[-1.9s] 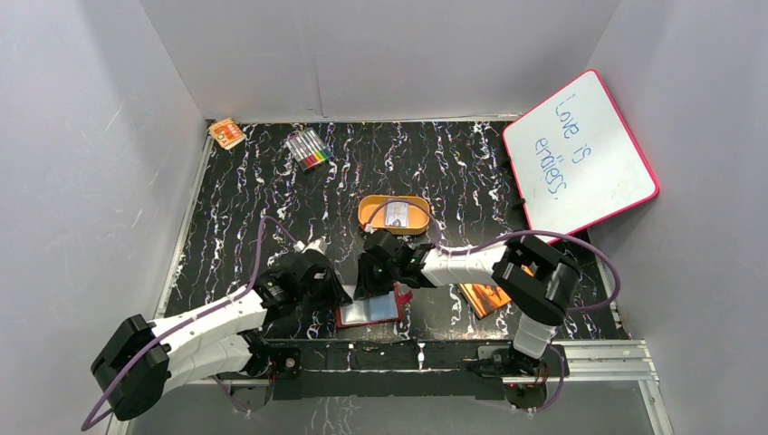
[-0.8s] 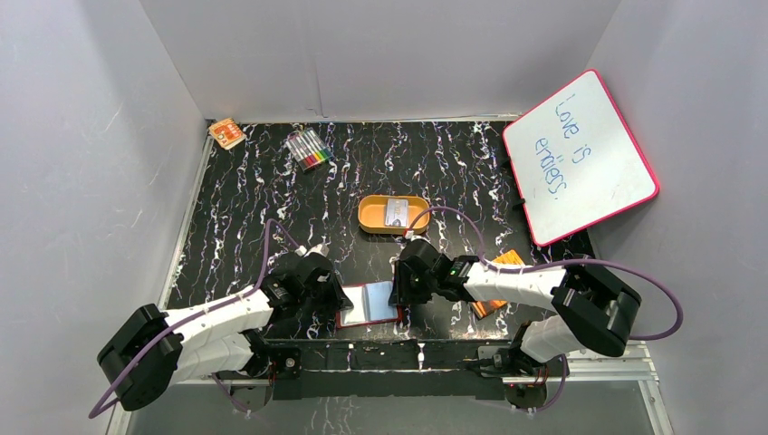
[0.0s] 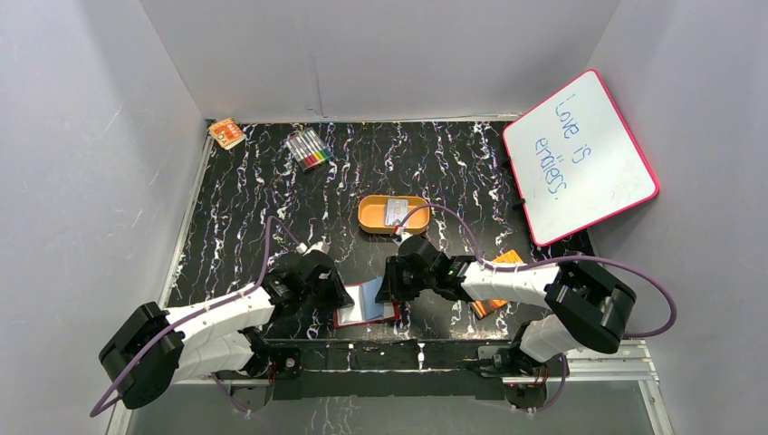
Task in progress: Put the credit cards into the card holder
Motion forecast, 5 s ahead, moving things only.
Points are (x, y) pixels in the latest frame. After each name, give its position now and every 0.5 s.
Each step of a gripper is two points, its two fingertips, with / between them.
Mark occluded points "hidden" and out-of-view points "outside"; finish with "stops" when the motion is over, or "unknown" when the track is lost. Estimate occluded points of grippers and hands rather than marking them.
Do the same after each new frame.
robot's left gripper: (349, 302)/(353, 301) (348, 297)/(361, 292) (344, 299)/(365, 290) (342, 300)/(364, 292) (349, 294)/(369, 289) (355, 291)/(361, 290) stops

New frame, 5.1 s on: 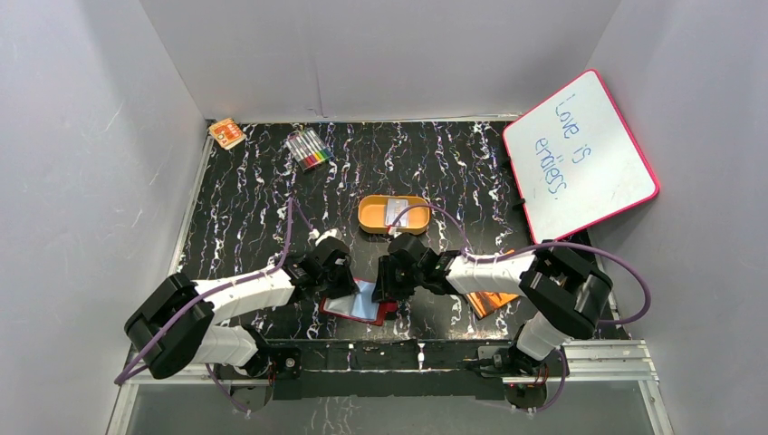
robot's left gripper: (356, 291)/(357, 290) (341, 297)/(360, 292) (343, 292)/(370, 285) (348, 293)/(369, 289) (351, 296)/(362, 294) (353, 294)/(360, 293) stops
robot's right gripper: (372, 299)/(378, 299) (370, 299)/(370, 299) (368, 298)/(368, 298) (369, 298)/(369, 298) (368, 296)/(368, 296) (371, 296)/(371, 296) (375, 298)/(375, 298) (379, 300)/(379, 300) (382, 297)/(399, 296) (365, 310)/(382, 300) (359, 309)/(377, 298)

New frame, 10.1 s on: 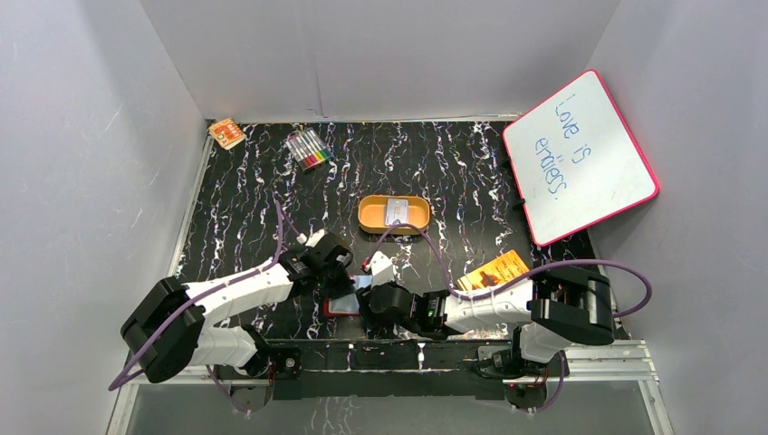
robot's left gripper: (353, 290)/(354, 289) (350, 293)/(351, 292) (349, 293)/(352, 291) (347, 294)/(352, 291) (345, 289)/(351, 286) (345, 287)/(348, 286) (339, 292)/(348, 286) (330, 294)/(334, 292) (331, 294)/(332, 293) (321, 292)/(338, 286) (341, 282)/(347, 280)
robot's right gripper: (360, 308)/(376, 298) (365, 300)/(374, 295) (353, 290)/(366, 288) (357, 295)/(368, 294) (361, 295)/(371, 294) (363, 297)/(374, 296) (362, 297)/(373, 296) (365, 297)/(373, 297) (371, 297)/(377, 297) (377, 296)/(388, 296) (379, 280)/(390, 279)

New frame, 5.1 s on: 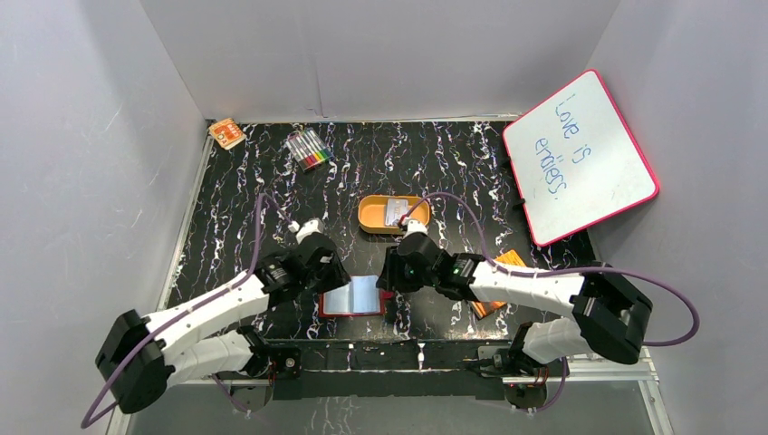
silver credit card: (397, 213) (397, 213) (397, 213) (397, 213) (397, 213) (397, 213) (395, 214) (387, 214) stops
robot's left gripper: (339, 280)/(348, 277) (330, 290)/(338, 287) (321, 286)/(338, 279) (327, 255)/(351, 246) (328, 225)/(349, 212) (334, 226)/(352, 215) (345, 222)/(358, 212) (347, 221)/(358, 212) (347, 221)/(358, 212) (346, 223)/(359, 214) (340, 223)/(357, 211)
robot's right gripper: (378, 283)/(389, 283) (396, 215)/(414, 218) (402, 207)/(419, 211) (400, 208)/(418, 212) (393, 210)/(415, 217) (391, 209)/(414, 216) (388, 209)/(411, 215) (380, 210)/(403, 217) (369, 210)/(391, 216) (373, 211)/(396, 217) (382, 210)/(404, 216)

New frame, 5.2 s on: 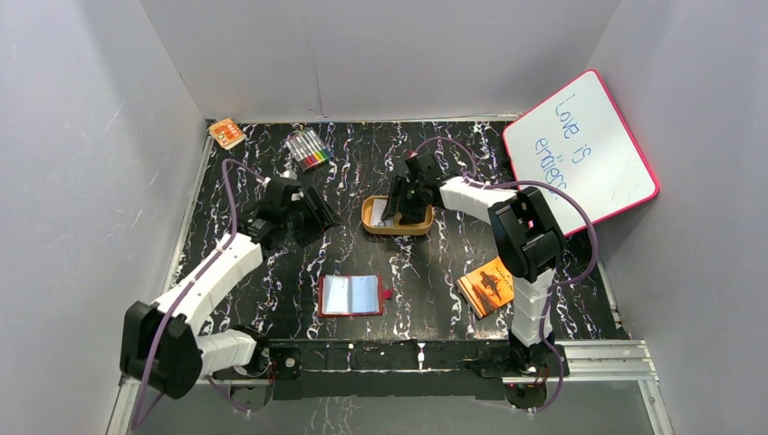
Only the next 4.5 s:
silver credit card: (383, 213) (385, 213) (386, 213) (391, 212) (395, 206) (398, 201) (396, 205) (392, 204) (388, 203) (385, 202)
robot's left gripper: (324, 234)/(341, 221) (313, 252)/(331, 239) (313, 253)/(330, 239) (312, 253)/(330, 239) (303, 252)/(321, 239) (296, 255)/(315, 242) (295, 258)/(314, 245) (318, 238)/(333, 222) (348, 205)/(354, 193) (362, 208)/(366, 198)
robot's right gripper: (384, 217)/(400, 222) (391, 219)/(400, 223) (394, 219)/(397, 221) (399, 216)/(400, 216) (404, 208)/(404, 208) (404, 203)/(404, 203) (402, 209)/(402, 209) stops

